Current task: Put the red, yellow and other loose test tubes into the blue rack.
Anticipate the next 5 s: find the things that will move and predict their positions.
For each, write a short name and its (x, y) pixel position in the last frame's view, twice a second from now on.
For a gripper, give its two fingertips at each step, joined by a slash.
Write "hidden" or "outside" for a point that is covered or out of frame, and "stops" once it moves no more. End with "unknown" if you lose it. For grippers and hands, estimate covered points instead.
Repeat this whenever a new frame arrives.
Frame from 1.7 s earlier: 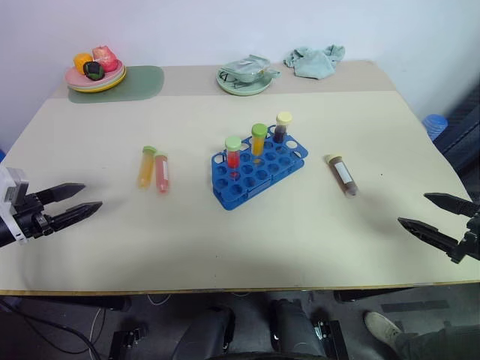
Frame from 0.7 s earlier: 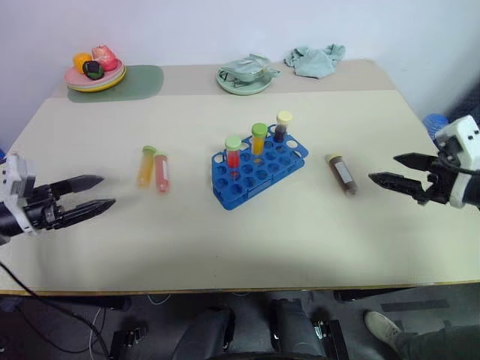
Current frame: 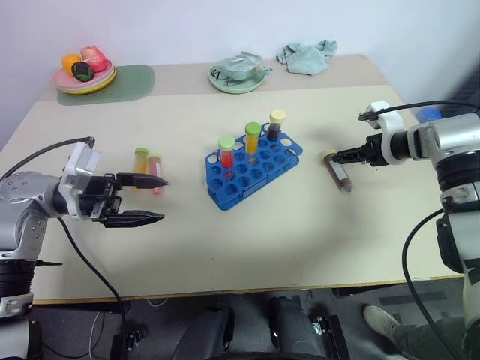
brown test tube with cream cap: (337, 172) (338, 170) (339, 169) (314, 126) (294, 125) (291, 126) (275, 128) (276, 133) (276, 137) (281, 141) (289, 142)
yellow test tube with green cap: (139, 169) (137, 170) (136, 171) (135, 171) (131, 172) (125, 175) (125, 175) (125, 175) (125, 175) (129, 174) (136, 170)
red test tube with light green cap: (155, 175) (153, 175) (151, 176) (151, 176) (148, 177) (142, 179) (141, 180) (141, 180) (141, 180) (145, 179) (152, 175)
left gripper: (169, 183)/(165, 217) (174, 186)/(171, 220) (179, 190)/(176, 223) (172, 189)/(171, 221) (163, 185)/(165, 216) (157, 186)/(160, 217) (155, 188)/(158, 220) (144, 187)/(151, 214) (133, 186)/(143, 209) (111, 183)/(128, 197) (110, 168)/(123, 173)
right gripper: (335, 155)/(331, 159) (331, 157)/(328, 162) (327, 159)/(324, 165) (307, 114)/(301, 118) (302, 106)/(284, 110) (301, 114)/(283, 113) (287, 115)/(269, 114) (295, 114)/(272, 120) (303, 113)/(274, 126) (315, 117)/(283, 140) (320, 122)/(297, 155)

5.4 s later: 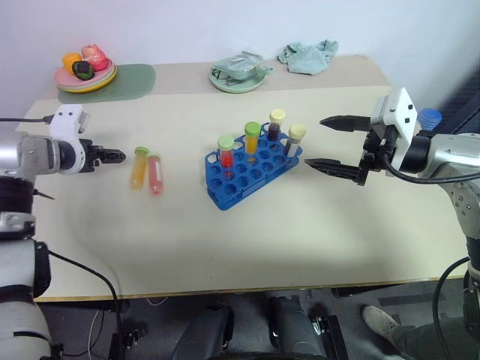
yellow test tube with green cap: (139, 168) (137, 167) (125, 166) (126, 167) (131, 156) (157, 97) (202, 105) (233, 118) (265, 130) (270, 132) (236, 114)
left gripper: (122, 154)/(126, 157) (140, 157)/(142, 162) (137, 161)/(139, 168) (136, 158)/(138, 163) (140, 146)/(143, 148) (161, 85)/(166, 89) (202, 92)/(211, 97) (232, 104)/(243, 111) (263, 117)/(275, 125) (269, 119)/(280, 127) (233, 101)/(245, 108)
right gripper: (319, 122)/(304, 160) (317, 124)/(302, 164) (323, 124)/(306, 164) (321, 124)/(305, 163) (322, 124)/(304, 163) (328, 128)/(308, 164) (336, 128)/(312, 165) (341, 127)/(312, 164) (347, 127)/(313, 164) (345, 132)/(312, 168) (345, 131)/(313, 167)

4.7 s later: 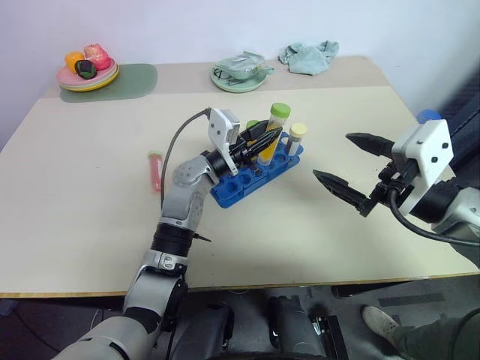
yellow test tube with green cap: (272, 133) (211, 101) (150, 68) (216, 155) (279, 150) (281, 135) (270, 136) (274, 139) (280, 142) stops
left gripper: (271, 120)/(283, 128) (208, 88)/(219, 95) (144, 57)/(156, 61) (213, 144)/(223, 152) (276, 138)/(288, 147) (277, 122)/(290, 130) (267, 124)/(279, 130) (271, 127)/(283, 134) (277, 130)/(289, 138) stops
right gripper: (346, 135)/(313, 171) (345, 129)/(313, 165) (344, 123)/(313, 159) (356, 114)/(324, 151) (368, 111)/(333, 148) (362, 114)/(326, 150) (355, 120)/(320, 153) (355, 135)/(320, 165) (359, 161)/(325, 190) (371, 180)/(338, 207) (372, 175)/(339, 203)

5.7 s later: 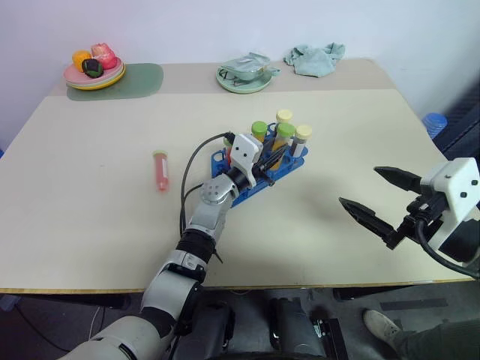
yellow test tube with green cap: (279, 147) (275, 156) (276, 157) (276, 157) (277, 157) (271, 156) stops
red test tube with light green cap: (161, 171) (161, 171) (161, 171) (161, 171) (162, 170) (155, 172) (157, 172) (155, 172) (154, 169) (159, 156) (149, 173)
left gripper: (275, 137)/(287, 146) (270, 140)/(293, 159) (239, 160)/(253, 184) (163, 166)/(181, 182) (132, 128)/(137, 133) (154, 145)/(160, 155) (156, 154)/(161, 166) (157, 156)/(162, 167) (157, 154)/(161, 158) (160, 143)/(165, 146) (145, 164)/(153, 166)
right gripper: (373, 168)/(339, 198) (370, 167)/(336, 197) (353, 164)/(323, 194) (335, 156)/(312, 188) (322, 146)/(303, 181) (321, 148)/(302, 182) (327, 150)/(308, 187) (321, 149)/(305, 189) (320, 150)/(304, 190) (319, 149)/(304, 189) (314, 146)/(300, 184)

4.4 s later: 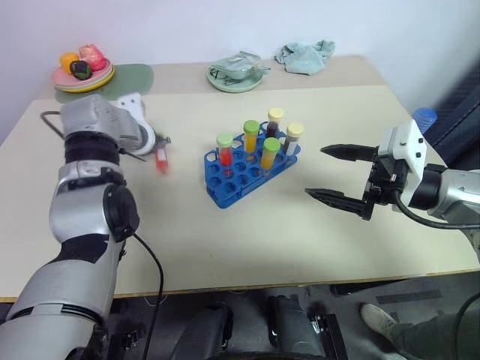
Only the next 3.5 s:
red test tube with light green cap: (161, 153) (151, 170) (216, 174) (250, 160) (253, 153) (251, 159) (253, 162) (251, 170)
left gripper: (163, 139)/(167, 142) (148, 159)/(155, 162) (213, 163)/(222, 170) (247, 148)/(258, 157) (250, 141)/(262, 149) (249, 146)/(260, 156) (250, 148)/(261, 161) (241, 153)/(260, 176)
right gripper: (320, 149)/(305, 190) (315, 146)/(301, 185) (327, 143)/(310, 182) (338, 145)/(316, 183) (344, 159)/(318, 193) (350, 166)/(323, 200) stops

